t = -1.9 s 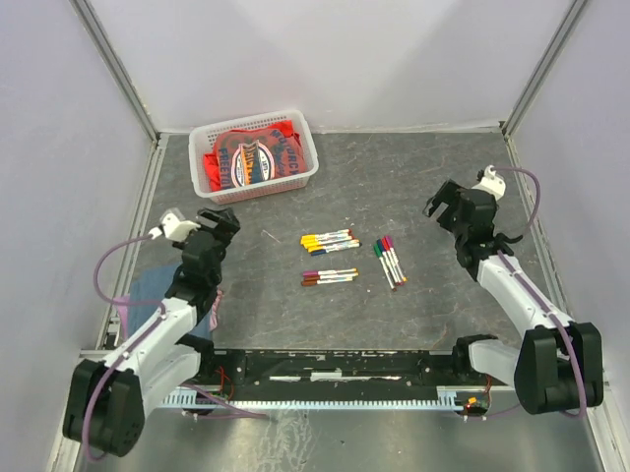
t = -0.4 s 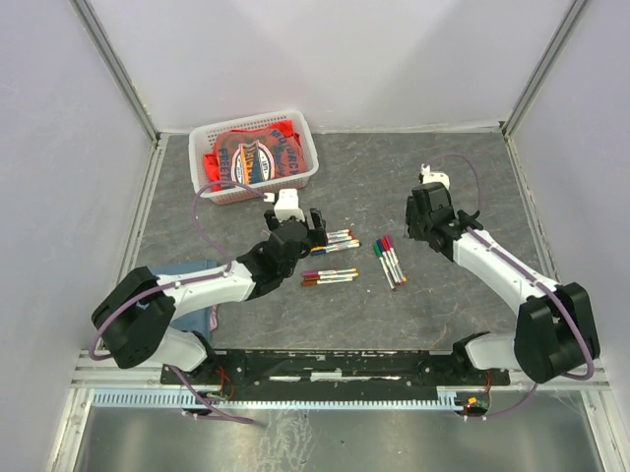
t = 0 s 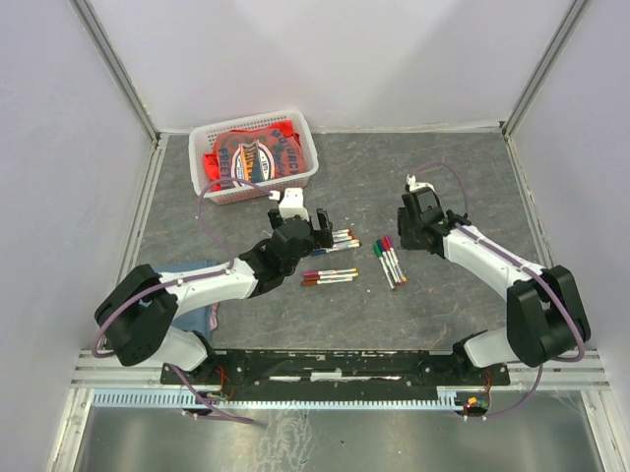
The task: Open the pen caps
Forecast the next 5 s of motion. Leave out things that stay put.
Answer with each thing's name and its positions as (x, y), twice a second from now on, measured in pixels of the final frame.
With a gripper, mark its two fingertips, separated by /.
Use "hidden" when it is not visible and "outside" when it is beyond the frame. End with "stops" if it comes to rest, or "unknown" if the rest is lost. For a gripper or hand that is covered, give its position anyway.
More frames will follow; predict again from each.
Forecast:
white pen with magenta ink: (398, 261) (398, 261) (398, 261) (397, 261) (396, 260) (379, 253) (365, 258) (363, 260) (363, 259) (362, 249) (364, 258)
magenta pen cap: (390, 242) (390, 242) (390, 242) hidden hidden (368, 228) (359, 237) (356, 238) (355, 237) (354, 226) (327, 196)
robot's left gripper: (300, 223)/(330, 223) (303, 225)/(332, 224) (304, 224)/(333, 224) (306, 225)/(335, 224) (321, 222)/(348, 219) (348, 237)/(365, 227) (360, 234)/(368, 227) (359, 232)/(360, 231) (360, 230)/(362, 230) (357, 217)/(358, 216) (336, 192)/(337, 191)
robot's right gripper: (401, 242)/(413, 242) (395, 252)/(405, 252) (394, 255)/(402, 255) (395, 258)/(399, 258) (395, 256)/(395, 256) (377, 245)/(377, 245) (361, 254)/(361, 254) (359, 253)/(359, 253) (357, 252)/(357, 252) (357, 241)/(357, 241) (358, 251)/(358, 251)

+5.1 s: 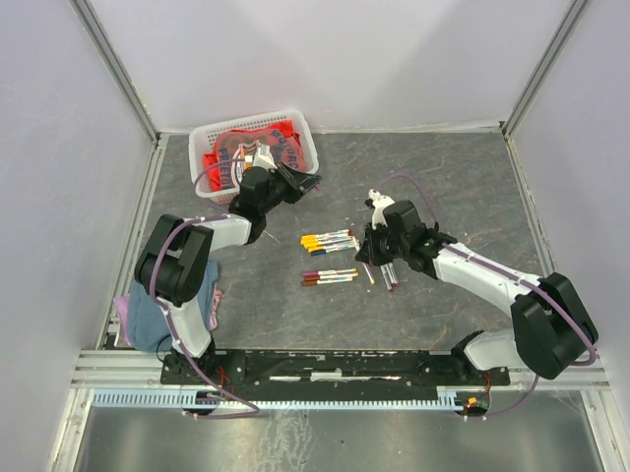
white pen with magenta ink: (364, 263) (390, 242) (403, 244) (408, 248) (408, 250) (408, 250) (408, 250) (408, 250) (408, 250) (408, 250) hidden
magenta pen cap: (317, 186) hidden hidden (288, 229) stops
white pen with red ink: (391, 265) (391, 265) (391, 265) (391, 265) (391, 265) (391, 265) (391, 265) (392, 265) (392, 265) (390, 259) (373, 254)
red pen cap: hidden (383, 245) (383, 245) (383, 245) (383, 245) (383, 245) (383, 245) hidden hidden hidden (366, 233)
robot's left gripper: (321, 180)/(322, 179) (310, 206)/(312, 205) (289, 223)/(291, 223) (285, 224)/(293, 222) (284, 224)/(296, 222) (280, 229)/(293, 227) (280, 227)/(294, 224) (281, 226)/(294, 223) (283, 222)/(298, 219) (301, 222)/(315, 217) (324, 225)/(336, 219)
robot's right gripper: (359, 257)/(359, 257) (393, 235)/(393, 235) (406, 241)/(406, 241) (401, 244)/(411, 244) (394, 239)/(407, 239) (391, 253)/(401, 252) (387, 257)/(397, 256) (388, 260)/(396, 259) (391, 262)/(392, 262) (389, 254)/(389, 254) (369, 253)/(369, 253)

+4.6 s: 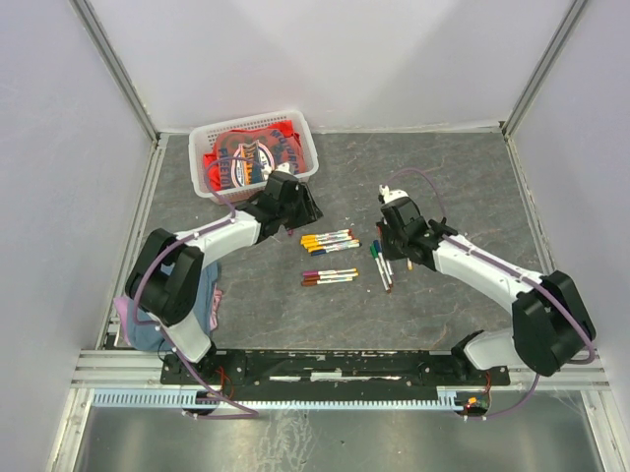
white pen with red ink: (386, 252) (368, 255) (355, 256) (351, 255) (354, 255) (358, 255) (361, 253) (379, 251) (392, 250) (397, 252) (398, 254)
red pen cap: (380, 231) (360, 234) (347, 235) (344, 235) (345, 235) hidden (342, 230) (313, 234) (294, 236) hidden hidden
robot's left gripper: (308, 220)/(322, 215) (329, 226)/(341, 220) (341, 230)/(351, 223) (345, 233)/(352, 230) (349, 231)/(350, 231) (357, 228)/(358, 228) (344, 217)/(344, 217) (319, 210)/(320, 210) (289, 232)/(290, 231) (281, 233)/(282, 232) (279, 237)/(282, 236)
robot's right gripper: (385, 250)/(385, 250) (365, 253)/(365, 253) (353, 256)/(353, 256) (349, 252)/(349, 252) (350, 251)/(350, 251) (346, 248)/(351, 247) (354, 254)/(354, 254) (374, 255)/(374, 255) (394, 246)/(394, 246) (397, 250)/(398, 250) (396, 250)/(400, 249)

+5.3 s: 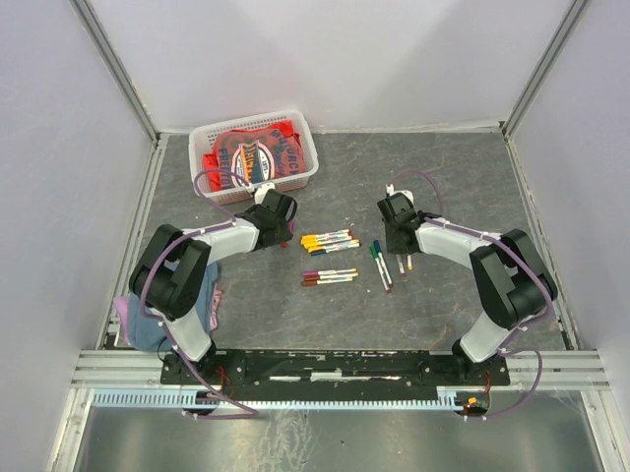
white pen with blue ink: (385, 265) (385, 265) (385, 265) (385, 265) (385, 265) (385, 265) (385, 265) (384, 259) (372, 259) (362, 261) (355, 260)
blue pen cap: (377, 246) (377, 246) (377, 246) hidden hidden hidden hidden hidden (363, 237) (354, 240) (348, 239)
robot's left gripper: (278, 237)/(285, 235) (276, 237)/(287, 233) (273, 238)/(286, 234) (273, 232)/(286, 227) (272, 228)/(286, 223) (272, 226)/(286, 221) (275, 225)/(289, 220) (301, 221)/(313, 217) (329, 228)/(340, 224) (341, 235)/(352, 231) (347, 236)/(355, 233)
robot's right gripper: (395, 249)/(401, 248) (391, 241)/(402, 240) (379, 244)/(391, 242) (380, 250)/(388, 249) (381, 254)/(387, 253) (382, 260)/(387, 259) (383, 260)/(383, 260) (384, 253)/(384, 253) (369, 252)/(369, 252) (357, 253)/(357, 253) (351, 252)/(351, 252)

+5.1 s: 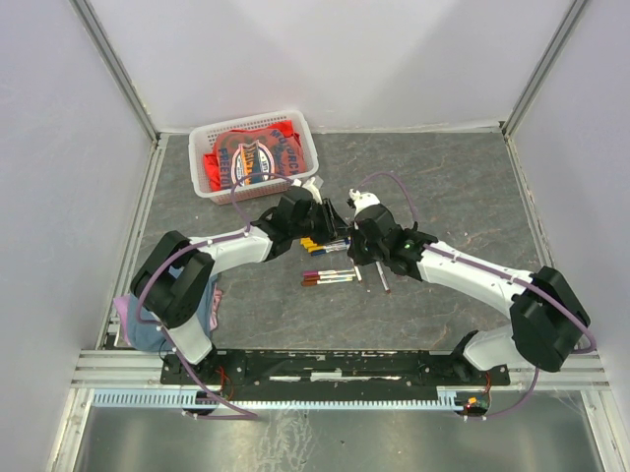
white pen with blue ink: (354, 260) (354, 259) (360, 258) (360, 249) hidden (396, 258) stops
blue pen cap: (348, 238) hidden (355, 234) (355, 223) (345, 199) (316, 216) hidden hidden hidden hidden hidden
robot's left gripper: (349, 235)/(354, 233) (354, 232)/(354, 232) (358, 229)/(358, 229) (356, 221)/(356, 221) (347, 186)/(347, 186) (313, 213)/(313, 213) (293, 228)/(293, 228) (290, 232)/(290, 232) (287, 238)/(290, 237) (286, 240)/(292, 240) (286, 241)/(294, 240)
robot's right gripper: (351, 252)/(351, 252) (350, 250)/(355, 249) (354, 255)/(359, 254) (356, 249)/(356, 249) (373, 256)/(373, 256) (390, 253)/(390, 253) (395, 255)/(395, 255) (391, 257)/(393, 256) (390, 258)/(392, 257) (389, 259)/(393, 258) (387, 251)/(393, 251)

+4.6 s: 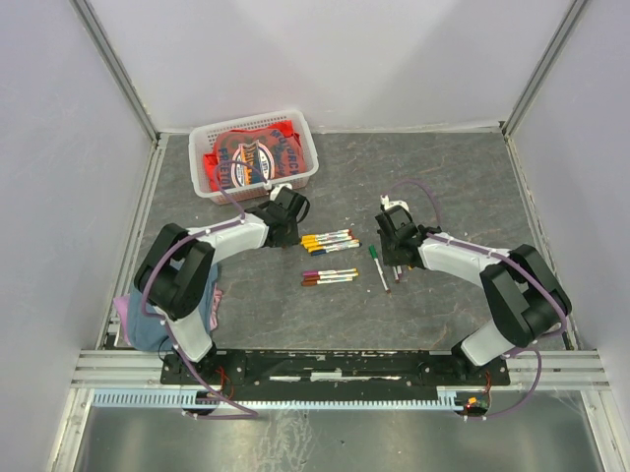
white pen with green cap: (380, 268) (380, 268) (380, 268) (380, 268) (380, 268) (380, 268) (380, 268) (379, 268) (373, 264) (364, 259) (354, 259)
robot's left gripper: (287, 241)/(292, 240) (287, 241)/(295, 240) (288, 239)/(295, 238) (287, 238)/(291, 238) (291, 237)/(295, 237) (289, 247)/(293, 248) (285, 251)/(294, 251) (286, 241)/(295, 241) (307, 237)/(318, 236) (336, 238)/(345, 235) (345, 241)/(352, 237)
robot's right gripper: (389, 259)/(393, 258) (387, 251)/(393, 250) (374, 259)/(381, 258) (375, 262)/(381, 261) (374, 266)/(381, 264) (375, 268)/(382, 267) (375, 272)/(383, 270) (375, 270)/(380, 269) (378, 267)/(378, 267) (364, 260)/(364, 260) (353, 257)/(353, 257)

